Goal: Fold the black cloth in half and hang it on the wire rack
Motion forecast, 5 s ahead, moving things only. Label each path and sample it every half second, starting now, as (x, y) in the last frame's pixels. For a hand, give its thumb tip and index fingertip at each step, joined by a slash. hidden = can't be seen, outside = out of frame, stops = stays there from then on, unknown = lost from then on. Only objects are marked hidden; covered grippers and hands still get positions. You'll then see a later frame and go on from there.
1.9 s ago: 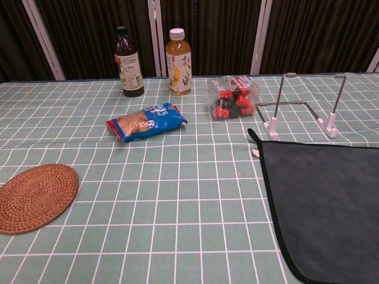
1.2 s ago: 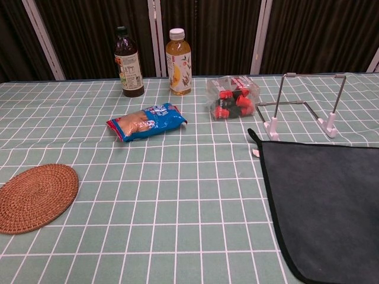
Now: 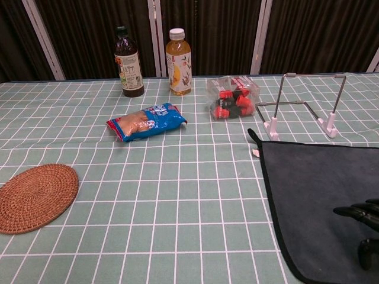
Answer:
black and blue cloth: (330, 209) (330, 209) (330, 209) (330, 210) (329, 208) (327, 195) (326, 181) (326, 173) (325, 169) stops
five-fingered robot hand: (378, 277)/(366, 267) (378, 276)/(366, 260) (378, 274)/(369, 261) (378, 271)/(372, 261) (377, 257)/(367, 248) (366, 218)/(353, 210) (350, 178)/(339, 170) (336, 157)/(326, 149) (335, 150)/(325, 144) (336, 146)/(327, 141) (337, 145)/(322, 119)

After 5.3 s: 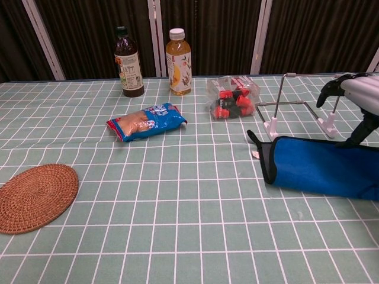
five-fingered robot hand: (337, 145)/(319, 106) outside (378, 198)/(377, 185) (378, 205)/(370, 185) (377, 212)/(363, 187) (377, 200)/(368, 192) (378, 164)/(374, 156) (378, 137)/(378, 129) (378, 145)/(378, 132) (378, 151)/(378, 109) (356, 151)/(321, 107)

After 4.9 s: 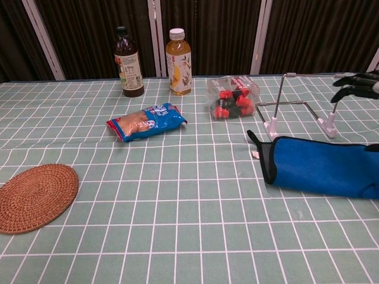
black and blue cloth: (325, 167) (325, 167) (325, 167) (325, 167) (325, 167) (325, 165) (323, 162) (311, 117) (323, 79) (327, 73) (314, 74)
five-fingered robot hand: (365, 149)/(332, 101) (319, 160)/(277, 133) (305, 174)/(261, 156) (300, 176)/(260, 161) (298, 176)/(267, 166) (292, 163)/(270, 154) (284, 143)/(267, 130) (302, 71)/(298, 49) (337, 26)/(340, 5) (345, 19)/(349, 1) (323, 22)/(328, 2)

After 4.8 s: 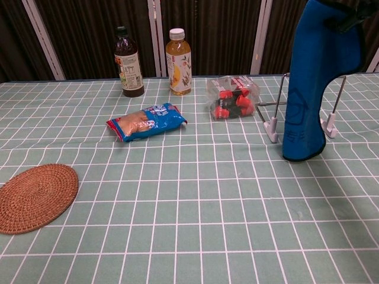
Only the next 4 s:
black and blue cloth: (316, 76) (312, 72) (308, 71) (304, 72) (301, 78) (301, 88) (301, 102) stops
five-fingered robot hand: (326, 23)/(332, 2) (320, 21)/(324, 1) (313, 21)/(314, 0) (304, 24)/(303, 2) (290, 31)/(283, 12) (291, 54)/(281, 35) (296, 50)/(272, 2) (317, 36)/(314, 0) outside

